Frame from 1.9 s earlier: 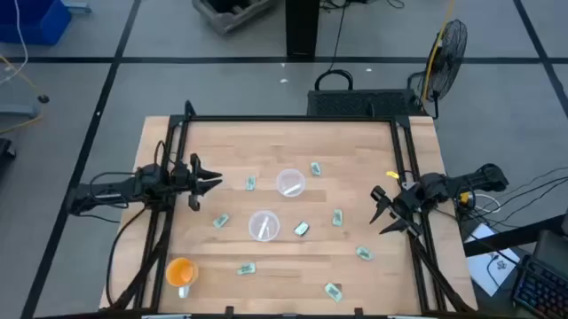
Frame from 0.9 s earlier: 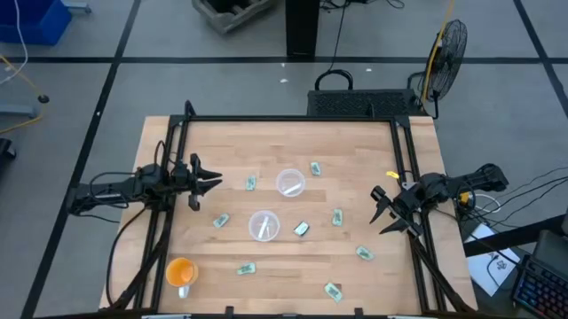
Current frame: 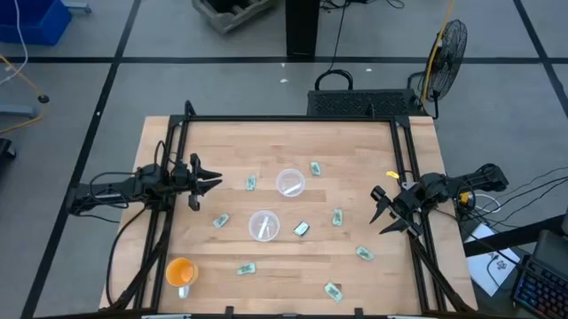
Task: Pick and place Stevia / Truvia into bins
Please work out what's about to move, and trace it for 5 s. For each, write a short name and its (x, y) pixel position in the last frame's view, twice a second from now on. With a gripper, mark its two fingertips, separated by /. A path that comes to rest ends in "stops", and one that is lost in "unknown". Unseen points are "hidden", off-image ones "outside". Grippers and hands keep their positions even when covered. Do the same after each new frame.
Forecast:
robot's right gripper: (378, 234)/(369, 225) (378, 234)/(369, 225) (378, 234)/(369, 225) (378, 234)/(370, 225) (378, 234)/(370, 225) (389, 229)/(381, 218) (390, 228)/(383, 217) (384, 218)/(378, 206) (359, 185)/(359, 173) (324, 189)/(325, 178) (320, 179)/(323, 169)

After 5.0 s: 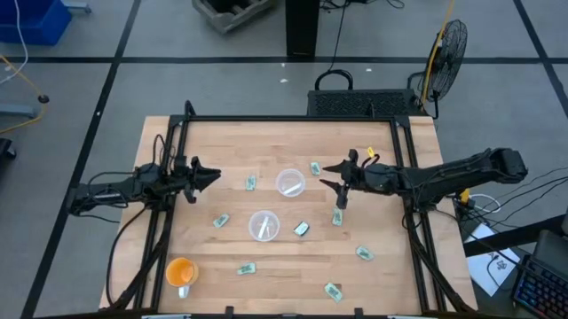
robot's left gripper: (221, 173)/(220, 176) (226, 156)/(228, 160) (244, 156)/(247, 160) (248, 156)/(251, 160) (252, 156)/(254, 161) (254, 150)/(257, 154) (252, 146)/(255, 150) (252, 147)/(255, 151) (251, 148)/(254, 152) stops
robot's right gripper: (320, 179)/(323, 169) (315, 167)/(318, 157) (314, 166)/(318, 157) (315, 168)/(318, 159) (318, 172)/(321, 163) (316, 177)/(319, 169) (313, 176)/(315, 169) (312, 176)/(315, 168) (315, 170)/(316, 167) (313, 159)/(313, 159) (302, 173)/(302, 173)

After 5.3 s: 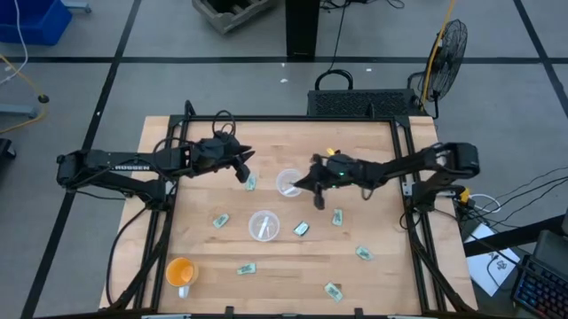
green sweetener packet: (250, 183) (250, 183) (250, 183) (250, 183) (250, 183) (250, 183) (252, 183) (254, 181) (255, 181) (258, 184) (260, 197)
robot's left gripper: (252, 147)/(255, 151) (252, 147)/(255, 151) (251, 149)/(254, 153) (240, 164)/(243, 168) (240, 171)/(243, 174) (241, 177)/(244, 178) (247, 180)/(250, 181) (247, 180)/(251, 181) (250, 182)/(253, 183) (257, 186)/(257, 186) (259, 197)/(259, 197)
robot's right gripper: (293, 185)/(293, 185) (289, 184)/(289, 184) (291, 182)/(292, 179) (283, 182)/(284, 176) (279, 181)/(279, 175) (276, 173)/(277, 167) (278, 172)/(279, 165) (278, 172)/(279, 165) (278, 172)/(279, 166) (280, 174)/(281, 167) (282, 176)/(283, 170)

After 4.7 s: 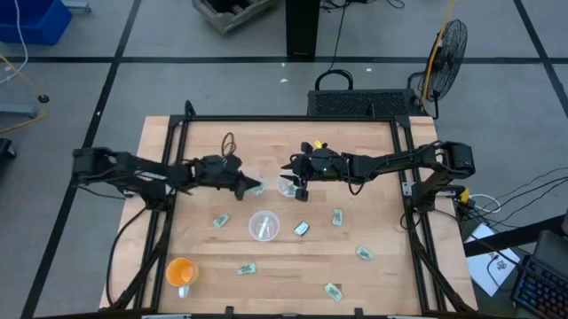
green sweetener packet: (260, 187) (260, 204) (261, 220) (262, 225) stops
robot's left gripper: (260, 183)/(260, 183) (262, 206)/(262, 206) (266, 223)/(266, 223) (266, 220)/(266, 220) (268, 216)/(269, 220) (264, 219)/(264, 222) (234, 210)/(235, 213) (224, 213)/(227, 220) (226, 213)/(229, 221) (234, 213)/(236, 221) (237, 216)/(238, 220)

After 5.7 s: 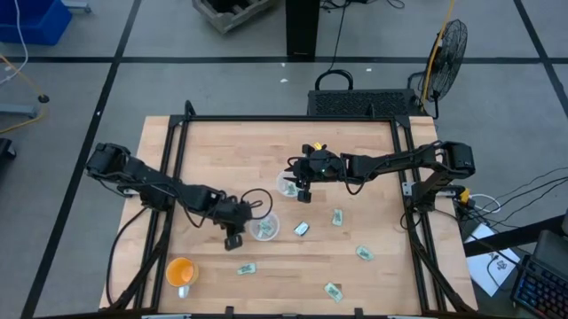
robot's left gripper: (245, 230)/(245, 232) (263, 221)/(263, 223) (273, 220)/(273, 222) (273, 215)/(273, 220) (275, 214)/(276, 222) (274, 201)/(275, 210) (278, 192)/(278, 201) stops
robot's right gripper: (284, 177)/(285, 171) (298, 171)/(300, 165) (306, 169)/(308, 163) (322, 180)/(324, 174) (332, 193)/(334, 188) (342, 205)/(345, 201) (338, 212)/(341, 208) (336, 215)/(338, 211) stops

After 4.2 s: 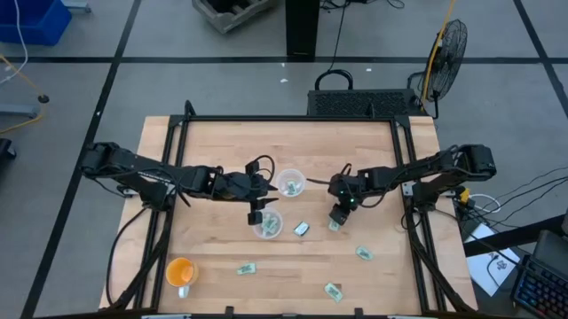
green sweetener packet: (334, 223) (335, 223) (335, 224) (335, 224) (312, 212) (294, 203) stops
robot's right gripper: (332, 216)/(335, 213) (334, 217)/(337, 214) (336, 216)/(337, 214) (337, 218)/(337, 218) (318, 207)/(318, 207) (299, 179)/(299, 179) (306, 206)/(305, 203) (312, 216)/(310, 207) (300, 215)/(300, 206) (295, 208)/(296, 200) (297, 207)/(298, 200)

